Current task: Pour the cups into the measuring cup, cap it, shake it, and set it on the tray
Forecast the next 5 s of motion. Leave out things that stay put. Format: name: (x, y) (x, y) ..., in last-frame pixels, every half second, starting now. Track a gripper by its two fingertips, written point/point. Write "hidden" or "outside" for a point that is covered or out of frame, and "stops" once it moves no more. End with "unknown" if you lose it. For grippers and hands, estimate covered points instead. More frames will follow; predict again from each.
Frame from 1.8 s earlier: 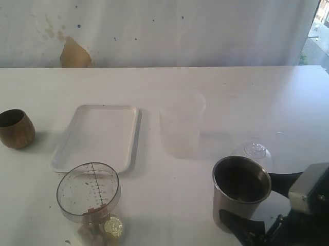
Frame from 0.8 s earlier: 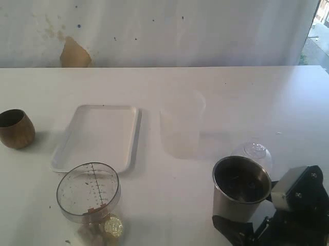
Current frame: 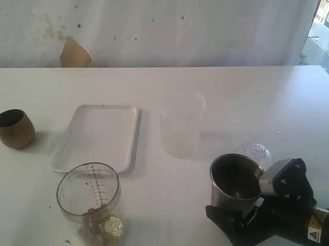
stainless steel cup: (237, 190) (236, 189) (236, 189) (236, 188) (234, 159) (187, 137) (141, 114) (112, 111) (104, 115) (99, 101) (96, 102)
robot's right gripper: (207, 212)/(238, 184) (205, 210)/(235, 179) (205, 210)/(235, 179) (209, 206)/(231, 184) (205, 177)/(227, 154) (170, 155)/(192, 129) (122, 135)/(147, 106) (95, 134)/(119, 109) (94, 138)/(114, 110) (90, 128)/(110, 96) (91, 134)/(107, 97)

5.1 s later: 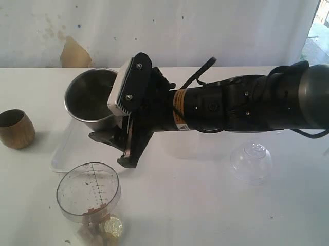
stainless steel cup: (96, 104) (95, 106) (94, 108) (94, 111) (94, 115) (94, 121) (94, 120) (93, 117) (92, 114) (90, 109) (88, 94)
robot's right gripper: (92, 134)/(107, 97) (94, 136)/(105, 96) (95, 137)/(104, 96) (97, 139)/(102, 97) (99, 139)/(100, 96) (102, 138)/(96, 95) (100, 130)/(91, 87) (103, 129)/(91, 87) (101, 123)/(89, 82) (100, 118)/(87, 76) (91, 119)/(93, 75)

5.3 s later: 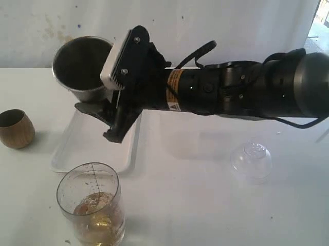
stainless steel cup: (88, 76) (87, 72) (79, 96) (84, 105) (79, 118) (75, 122) (63, 121) (27, 133) (20, 152) (25, 163) (27, 170)
robot's right gripper: (79, 106)/(97, 70) (68, 88)/(95, 72) (63, 110)/(88, 94) (65, 123)/(90, 106) (68, 132)/(91, 113) (66, 143)/(87, 123) (52, 129)/(74, 109) (14, 154)/(37, 126) outside/(19, 149) (15, 190)/(34, 157) (16, 198)/(34, 165)

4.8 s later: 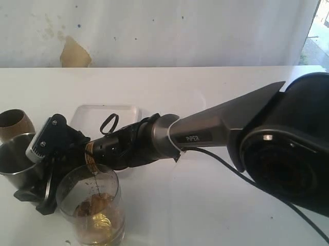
stainless steel cup: (26, 167) (28, 175) (27, 175) (30, 170) stops
robot's right gripper: (16, 197)/(34, 164) (19, 205)/(37, 172) (19, 206)/(40, 168) (21, 193)/(46, 150) (12, 182)/(39, 139) (4, 171)/(32, 127) outside/(22, 104) outside/(52, 16) (147, 47)/(206, 29) (224, 131)/(283, 108) (265, 155)/(307, 137)

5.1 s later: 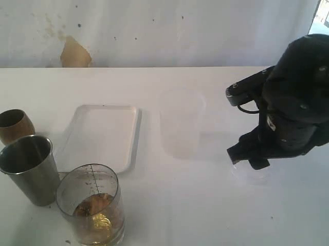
clear domed shaker lid: (251, 162) (251, 162) (251, 162) (252, 163) (254, 167) (243, 144) (167, 137) (130, 153) (105, 172) (90, 184) (90, 184)
robot's right gripper: (257, 159)/(296, 143) (254, 146)/(290, 138) (245, 153)/(281, 147) (237, 149)/(269, 142) (244, 151)/(265, 146) (240, 136)/(263, 132) (162, 112)/(188, 108) (98, 148)/(129, 137) (82, 163)/(114, 150) (82, 165)/(113, 152) (77, 169)/(113, 154)

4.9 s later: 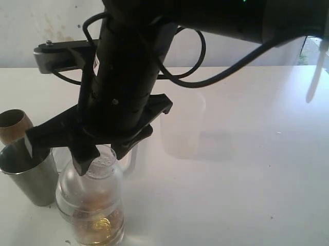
robot's right gripper: (78, 168)/(114, 153) (76, 168)/(114, 153) (67, 158)/(115, 140) (91, 114)/(112, 109) (132, 148)/(133, 148) (120, 170)/(120, 170) (111, 171)/(111, 171) (108, 176)/(108, 176) (110, 175)/(110, 175) (118, 150)/(118, 150) (103, 158)/(103, 158)

